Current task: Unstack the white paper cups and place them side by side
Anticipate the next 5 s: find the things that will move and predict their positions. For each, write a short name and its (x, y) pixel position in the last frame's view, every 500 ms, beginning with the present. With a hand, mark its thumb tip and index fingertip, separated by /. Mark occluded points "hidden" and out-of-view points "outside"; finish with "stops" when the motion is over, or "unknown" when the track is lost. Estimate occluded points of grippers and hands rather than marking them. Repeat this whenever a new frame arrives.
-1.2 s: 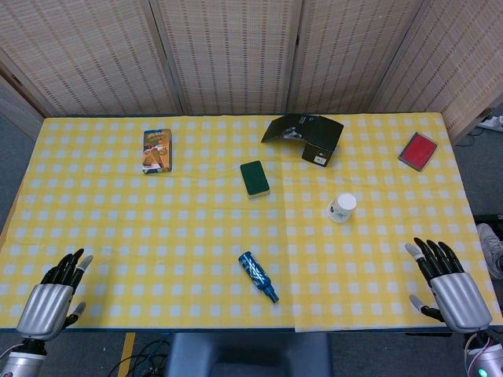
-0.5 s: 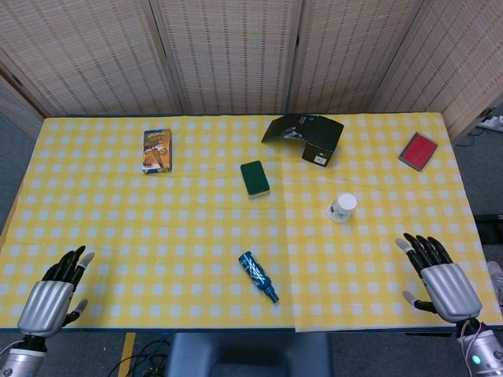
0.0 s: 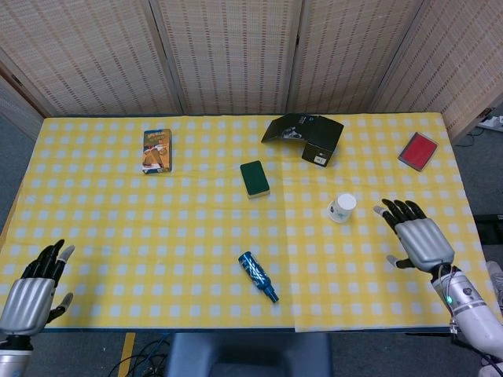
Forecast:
white paper cup: (342, 207) (342, 207) (342, 207) (342, 207) (342, 207) (342, 207) (342, 207) (342, 204) (342, 198) (334, 195) (304, 202)
right robot hand: (387, 257)/(374, 207) (370, 229)/(359, 186) (361, 222)/(351, 183) (357, 218)/(348, 182) (353, 216)/(345, 185) (351, 215)/(344, 189) (349, 213)/(343, 191) (350, 210)/(344, 188) (351, 206)/(345, 183) (343, 203)/(337, 179) (311, 208)/(305, 187)

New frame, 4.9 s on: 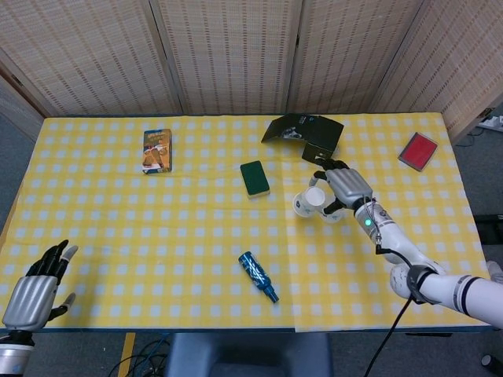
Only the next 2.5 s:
white paper cup: (309, 202) (294, 205) stops
right robot hand: (316, 208)/(310, 186) (301, 211)/(294, 190) (300, 215)/(289, 183) (321, 226)/(310, 182) (357, 243)/(345, 191) (422, 282)/(423, 230)

